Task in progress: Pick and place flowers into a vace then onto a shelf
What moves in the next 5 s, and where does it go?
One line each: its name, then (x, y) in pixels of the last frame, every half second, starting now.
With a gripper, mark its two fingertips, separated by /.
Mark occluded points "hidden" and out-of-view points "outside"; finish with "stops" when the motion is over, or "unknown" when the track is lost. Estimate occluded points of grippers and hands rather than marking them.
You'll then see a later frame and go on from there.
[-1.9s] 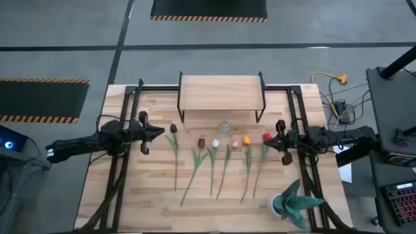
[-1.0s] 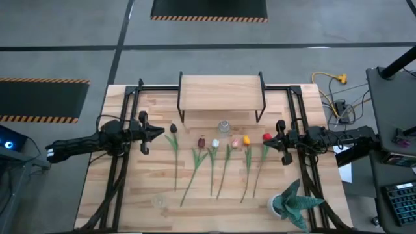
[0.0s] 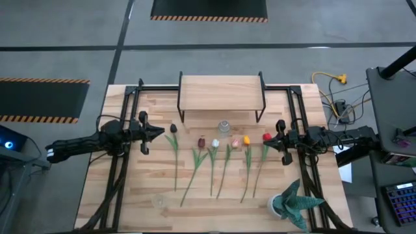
robot's right gripper: (263, 143)/(263, 143) (266, 134)/(266, 134) (268, 121)/(268, 121) (278, 110)/(278, 110) (268, 107)/(270, 106) (254, 122)/(260, 121) (260, 142)/(268, 143) (264, 147)/(274, 147) (261, 150)/(270, 152) (260, 152)/(269, 153) (260, 154)/(268, 154)

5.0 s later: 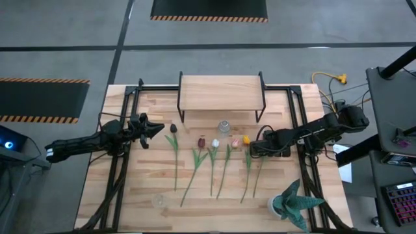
red tulip: (262, 162) (263, 162) (264, 163) (263, 163) (258, 163) (248, 152) (237, 132) (224, 124) (220, 109) (221, 102) (221, 104)
robot's right gripper: (260, 154)/(268, 154) (263, 154)/(268, 154) (264, 154)/(266, 154) (262, 155)/(262, 155) (256, 154)/(256, 154) (244, 144)/(244, 144) (234, 125)/(234, 125) (217, 119)/(217, 119) (217, 100)/(217, 100) (218, 92)/(218, 92) (218, 96)/(218, 96)

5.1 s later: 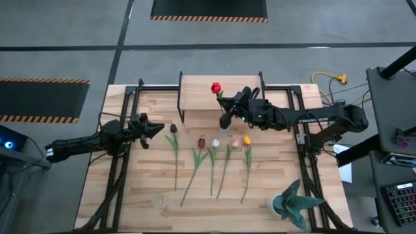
robot's right gripper: (218, 98)/(218, 98) (220, 106)/(220, 106) (222, 108)/(222, 108) (219, 110)/(224, 106) (230, 109)/(236, 103) (239, 124)/(244, 120) (241, 141)/(246, 139) (243, 151)/(249, 149) (242, 159)/(252, 157) (244, 160)/(253, 158) (247, 160)/(252, 159)

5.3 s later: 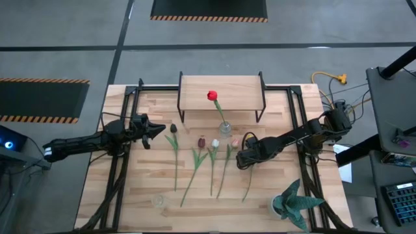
yellow tulip: (250, 166) (250, 159) (241, 136) (236, 124) (231, 112) (227, 106) (227, 106) (224, 110) (219, 118) (216, 122) (215, 123)
robot's right gripper: (250, 160)/(252, 159) (247, 150)/(248, 150) (237, 128)/(238, 128) (232, 106)/(232, 106) (233, 93)/(234, 93) (224, 98)/(224, 98) (225, 97)/(226, 97) (222, 100)/(222, 100) (213, 112)/(213, 111) (210, 117)/(210, 117) (210, 117)/(210, 116)

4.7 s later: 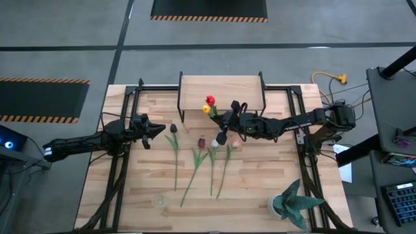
robot's right gripper: (210, 117)/(210, 117) (211, 117)/(211, 115) (212, 119)/(216, 110) (221, 125)/(225, 117) (230, 141)/(234, 136) (227, 153)/(235, 147) (225, 159)/(235, 158) (224, 159)/(235, 160) (220, 156)/(231, 156) (221, 159)/(232, 157) (227, 161)/(232, 160)

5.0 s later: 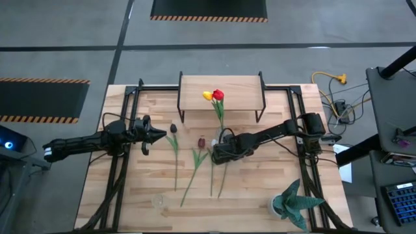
pink tulip: (227, 166) (236, 165) (238, 153) (228, 121) (219, 109) (216, 115) (214, 120) (214, 123) (214, 122) (216, 125) (218, 128)
robot's right gripper: (227, 161)/(232, 160) (233, 161)/(233, 161) (230, 146)/(230, 146) (223, 111)/(223, 111) (214, 103)/(214, 103) (210, 108)/(210, 108) (208, 116)/(208, 116) (209, 119)/(209, 119) (209, 119)/(209, 119) (209, 120)/(211, 118) (209, 124)/(214, 118)

